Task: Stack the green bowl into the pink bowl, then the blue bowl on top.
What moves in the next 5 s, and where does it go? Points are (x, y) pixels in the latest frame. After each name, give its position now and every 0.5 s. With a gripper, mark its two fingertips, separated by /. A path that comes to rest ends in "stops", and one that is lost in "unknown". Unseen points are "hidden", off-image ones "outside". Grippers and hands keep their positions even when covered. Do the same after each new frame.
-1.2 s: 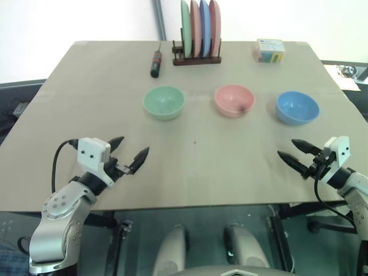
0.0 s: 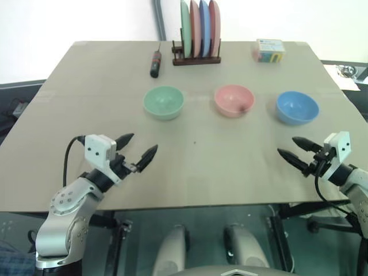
pink bowl: (234, 101) (234, 101) (234, 101) (235, 99) (225, 115) (216, 132) (219, 134) stops
green bowl: (164, 102) (164, 102) (164, 102) (164, 102) (164, 102) (164, 102) (166, 102) (167, 101) (165, 99) (173, 94) (198, 114)
left gripper: (135, 133)/(158, 144) (141, 132)/(164, 143) (147, 130)/(169, 143) (147, 131)/(169, 145) (149, 131)/(170, 146) (151, 128)/(172, 143) (152, 115)/(172, 129) (162, 106)/(179, 118) (170, 108)/(179, 117) (178, 106)/(186, 113) (204, 108)/(207, 124)
right gripper: (292, 137)/(277, 148) (262, 108)/(249, 126) (235, 101)/(226, 119) (230, 106)/(225, 115) (225, 125)/(221, 133) (222, 140)/(217, 153) (236, 118)/(232, 144) (285, 90)/(272, 110) (301, 107)/(289, 128) (305, 109)/(293, 131) (305, 112)/(292, 137)

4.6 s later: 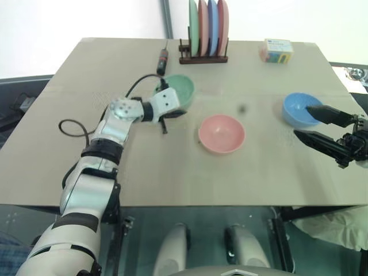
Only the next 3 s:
pink bowl: (219, 134) (219, 134) (215, 132) (214, 131) stops
green bowl: (175, 93) (204, 119) (215, 132) stops
blue bowl: (302, 109) (302, 109) (299, 108) (298, 107) (296, 106) (270, 89) (229, 108)
left gripper: (179, 105)/(187, 112) (211, 109)/(211, 127) (207, 97)/(212, 123) (162, 104)/(177, 126) (140, 119)/(158, 138) (138, 120)/(156, 139) (138, 117)/(156, 137)
right gripper: (305, 108)/(293, 131) (305, 113)/(292, 139) (303, 112)/(286, 135) (289, 109)/(273, 123) (281, 111)/(273, 119) (265, 100)/(256, 108) (227, 106)/(222, 122)

